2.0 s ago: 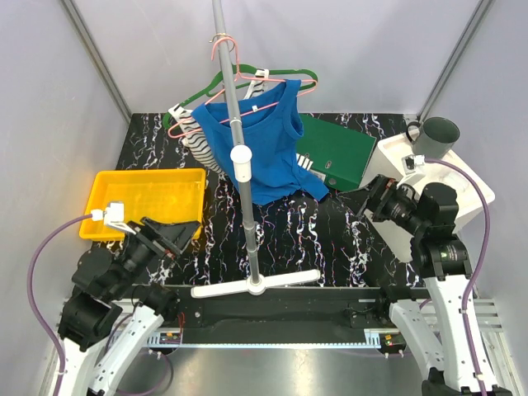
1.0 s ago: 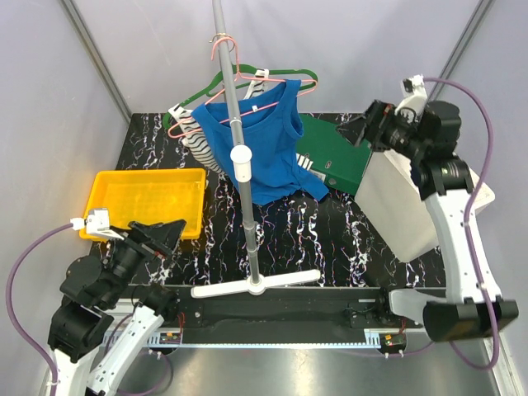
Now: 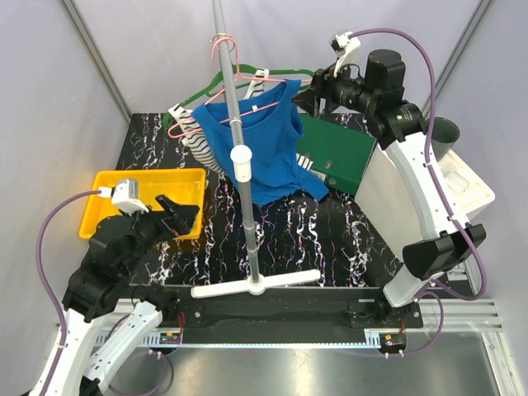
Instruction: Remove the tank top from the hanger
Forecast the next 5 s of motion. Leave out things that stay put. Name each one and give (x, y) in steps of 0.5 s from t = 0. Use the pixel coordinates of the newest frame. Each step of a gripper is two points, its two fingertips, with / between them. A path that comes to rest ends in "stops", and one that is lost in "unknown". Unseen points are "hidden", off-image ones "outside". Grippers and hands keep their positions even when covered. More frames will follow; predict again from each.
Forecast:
blue tank top: (262, 145) (262, 145) (262, 146) (261, 146) (235, 155) (229, 156) (234, 154) (255, 174) (257, 190) (253, 203) (255, 208)
pink wire hanger: (240, 96) (240, 96) (239, 96) (238, 96) (213, 100) (223, 95) (230, 89) (266, 126) (276, 160) (268, 174) (271, 186)
black and white striped tank top: (238, 136) (238, 136) (238, 138) (237, 137) (223, 139) (222, 137) (229, 139) stops
green plastic hanger: (236, 86) (236, 86) (235, 87) (235, 86) (222, 85) (225, 82) (233, 81) (235, 85) stops
robot's left gripper: (172, 211)/(197, 206) (176, 208)/(200, 202) (174, 208)/(196, 202) (172, 206)/(195, 201) (171, 204)/(194, 200) (172, 204)/(194, 200) (172, 205)/(193, 201) (175, 199)/(198, 199) (208, 184)/(227, 183) (220, 170)/(237, 169) (222, 167)/(224, 167)
robot's right gripper: (292, 100)/(306, 90) (273, 93)/(283, 81) (268, 91)/(280, 76) (269, 92)/(282, 75) (255, 107)/(257, 103) (253, 113)/(253, 113) (257, 113)/(257, 113) (285, 151)/(285, 151) (293, 194)/(293, 194) (283, 203)/(283, 203) (286, 214)/(286, 214)

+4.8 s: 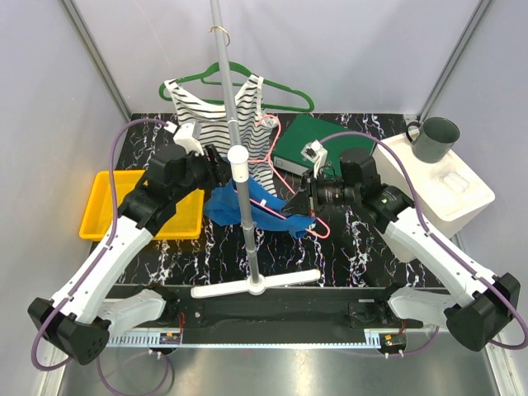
blue tank top: (253, 206) (256, 211) (262, 217) (266, 218) (262, 227) (259, 232) (257, 233) (258, 234) stops
pink wire hanger: (267, 179) (276, 193) (286, 202) (289, 182) (265, 188) (247, 196) (240, 200) (229, 197) (217, 192) (218, 189) (242, 171)
robot's left gripper: (223, 168)/(234, 167) (219, 169)/(219, 169) (202, 172)/(202, 172) (205, 179)/(211, 178) (201, 183)/(219, 180) (230, 183)/(235, 171) (223, 183)/(223, 169) (218, 173)/(218, 173) (210, 166)/(210, 166) (214, 166)/(214, 166) (216, 185)/(210, 169)
robot's right gripper: (282, 210)/(282, 210) (292, 221)/(292, 221) (304, 234)/(304, 234) (305, 215)/(305, 215) (284, 211)/(284, 211) (264, 218)/(264, 218) (258, 222)/(258, 222) (253, 224)/(258, 216) (261, 226)/(276, 211) (269, 236)/(275, 226) (279, 229)/(279, 229)

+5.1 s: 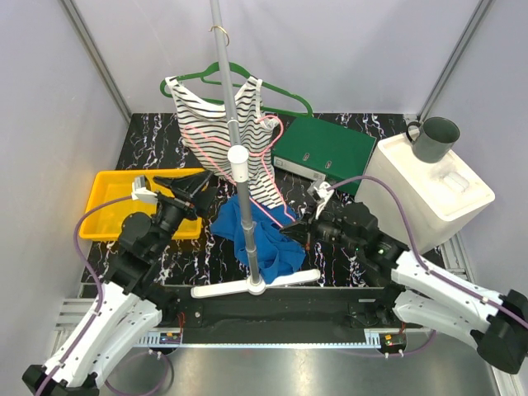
blue tank top: (259, 237) (259, 237) (259, 237) (259, 237) (259, 237) (259, 237) (259, 237) (254, 234) (225, 232) (151, 207) (131, 184)
pink wire hanger: (247, 167) (242, 155) (230, 153) (226, 158) (239, 157) (234, 160) (236, 162) (224, 167) (240, 157) stops
robot's left gripper: (216, 187)/(210, 171) (195, 205)/(206, 199) (200, 211)/(216, 207) (205, 214)/(222, 212) (220, 228)/(236, 225) (237, 246)/(260, 243) (236, 248)/(261, 244) (240, 241)/(240, 241) (193, 231)/(193, 231) (118, 183)/(118, 183) (110, 140)/(110, 140)
robot's right gripper: (281, 229)/(281, 229) (290, 220)/(290, 220) (281, 208)/(281, 208) (282, 215)/(282, 215) (286, 223)/(306, 204) (324, 215)/(348, 216) (335, 223)/(357, 226) (332, 229)/(354, 231) (329, 229)/(352, 230) (324, 228)/(348, 226) (324, 228)/(348, 224)

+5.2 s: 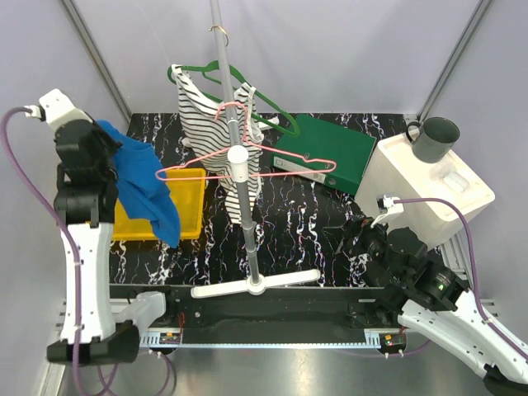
blue tank top: (139, 180) (117, 151) (144, 184) (148, 201) stops
pink wire hanger: (245, 159) (228, 159) (242, 163) (234, 155) (233, 156) (235, 163) (232, 153) (240, 163) (242, 162) (247, 156) (247, 167)
black and white striped tank top: (223, 140) (223, 140) (223, 140) (223, 140) (223, 140) (222, 141) (223, 140) (225, 139) (234, 132) (248, 141) (252, 146)
green plastic hanger: (233, 92) (233, 92) (233, 92) (233, 92) (233, 92) (233, 92) (233, 92) (235, 90) (241, 85) (252, 90) (250, 93)
robot's left gripper: (97, 130)/(97, 130) (91, 107)/(91, 107) (120, 156)/(120, 156) (111, 189)/(131, 166) (167, 216)/(183, 198) (200, 215)/(216, 205) (210, 227)/(224, 218) stops
robot's right gripper: (324, 228)/(348, 224) (323, 227)/(347, 222) (323, 227)/(345, 223) (315, 231)/(338, 228) (314, 173)/(343, 179) (339, 134)/(368, 141) (289, 109)/(307, 96) (263, 115)/(273, 108) (266, 110)/(273, 103) (272, 100)/(280, 93) (272, 98)/(280, 91)

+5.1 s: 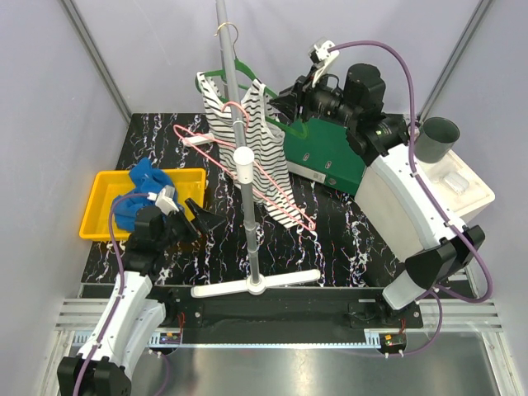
pink wire hanger: (247, 168) (247, 161) (240, 162) (243, 156) (239, 159) (235, 160) (229, 159) (246, 163) (241, 163) stops
black and white striped tank top: (252, 147) (248, 147) (243, 145) (240, 139) (236, 136) (243, 133) (269, 168) (271, 191) (276, 202) stops
green plastic hanger: (250, 93) (247, 93) (242, 89) (240, 88) (241, 86) (254, 89) (289, 147) (296, 195) (296, 207) (298, 211) (300, 216)
robot's left gripper: (208, 227)/(223, 218) (208, 227)/(223, 218) (208, 227)/(223, 219) (208, 229)/(223, 220) (205, 228)/(221, 218) (205, 224)/(220, 213) (216, 220)/(228, 209) (223, 202)/(235, 191) (239, 182)/(249, 175) (241, 175)/(243, 174) (239, 176)/(239, 176)
robot's right gripper: (272, 101)/(280, 94) (272, 106)/(283, 98) (262, 101)/(274, 92) (264, 98)/(264, 98) (264, 100)/(264, 100) (280, 103)/(280, 103) (311, 161)/(311, 161) (314, 210)/(314, 210) (311, 224)/(311, 224) (312, 227)/(312, 227) (315, 233)/(315, 233)

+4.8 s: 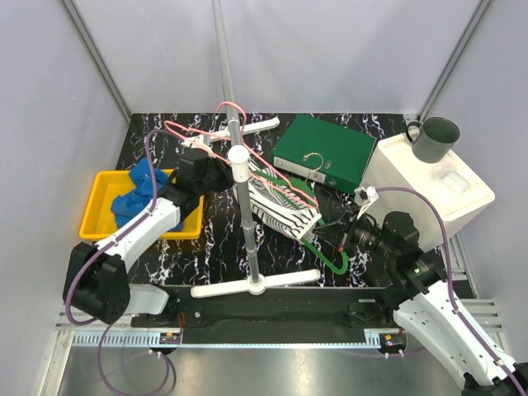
pink wire hanger: (241, 157) (244, 162) (241, 160) (239, 157) (234, 163) (234, 164) (234, 166) (233, 164) (234, 163) (234, 161) (239, 159)
black and white striped tank top: (276, 205) (274, 208) (279, 209) (279, 210) (271, 210) (270, 210) (269, 210) (270, 210) (271, 212) stops
green plastic hanger: (299, 213) (302, 223) (308, 208) (303, 198) (294, 205) (291, 208) (290, 209) (286, 211) (285, 214) (276, 216) (265, 215)
robot's left gripper: (240, 174)/(240, 174) (225, 169)/(225, 169) (230, 179)/(230, 179) (235, 197)/(242, 191) (269, 206)/(276, 198) (282, 193)/(282, 183) (276, 189)/(277, 180) (253, 193)/(258, 179) (255, 195)/(260, 180) (257, 179)/(258, 178) (249, 176)/(250, 175)
robot's right gripper: (314, 229)/(314, 229) (317, 243)/(317, 243) (325, 230)/(325, 230) (320, 218)/(320, 218) (307, 222)/(307, 222) (306, 226)/(306, 226) (306, 227)/(306, 227) (307, 229)/(307, 229) (306, 233)/(306, 233) (305, 240)/(305, 240) (300, 240)/(310, 237)

